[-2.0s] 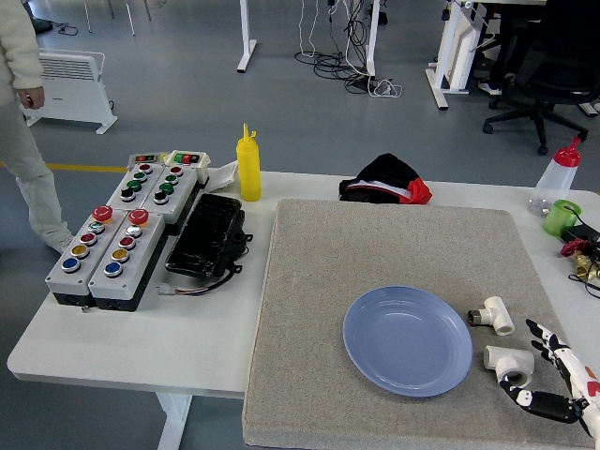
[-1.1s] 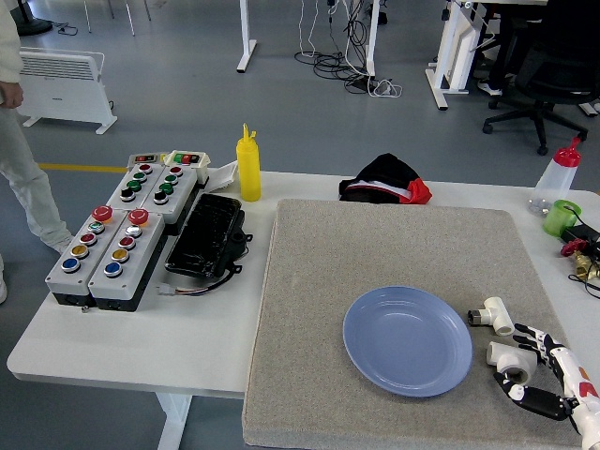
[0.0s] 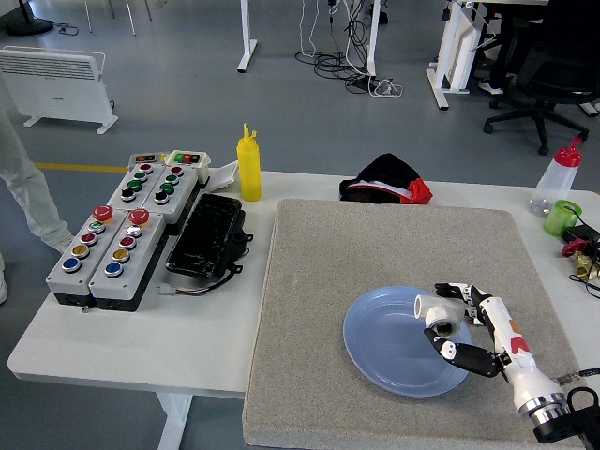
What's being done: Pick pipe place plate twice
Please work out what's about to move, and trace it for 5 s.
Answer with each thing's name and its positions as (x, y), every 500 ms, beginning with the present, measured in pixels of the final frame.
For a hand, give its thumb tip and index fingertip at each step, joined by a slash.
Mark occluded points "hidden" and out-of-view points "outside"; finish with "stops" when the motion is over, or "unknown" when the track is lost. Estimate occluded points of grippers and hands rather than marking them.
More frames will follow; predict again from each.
large white pipe tee fitting: (439, 313) (421, 328) (429, 330) stops
small white pipe tee with metal threaded end: (493, 316) (493, 316) (493, 316) (493, 316) (493, 316) (493, 316) (493, 316) (493, 316) (497, 313) (503, 307) (503, 287)
black and white robot hand: (427, 331)/(437, 286) (412, 347)/(418, 291) (436, 330)/(453, 269) (491, 298)/(518, 242) (493, 307)/(517, 254) (487, 323)/(505, 272) (487, 326)/(499, 279) (489, 327)/(496, 285) (495, 324)/(494, 292) (501, 317)/(499, 291) (500, 299)/(498, 273)

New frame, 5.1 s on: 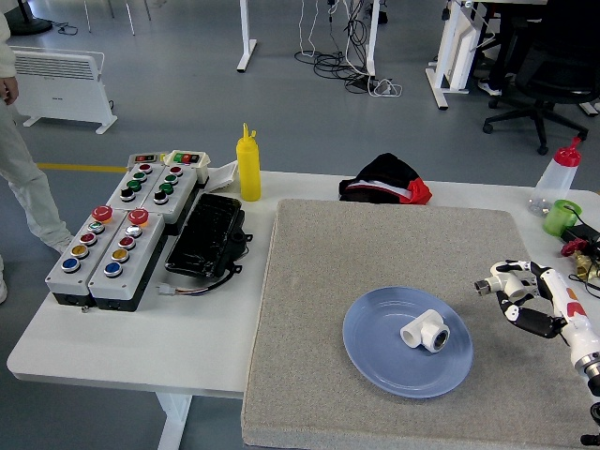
small white pipe tee with metal threaded end: (502, 282) (428, 278) (398, 323) (379, 337) (369, 339) stops
black and white robot hand: (500, 294)/(498, 268) (428, 293)/(421, 268) (403, 335)/(388, 312) (399, 357)/(382, 311) (412, 341)/(402, 279) (435, 304)/(440, 238) (519, 239)/(543, 193) outside outside (584, 256)/(598, 215) (582, 262)/(598, 220)

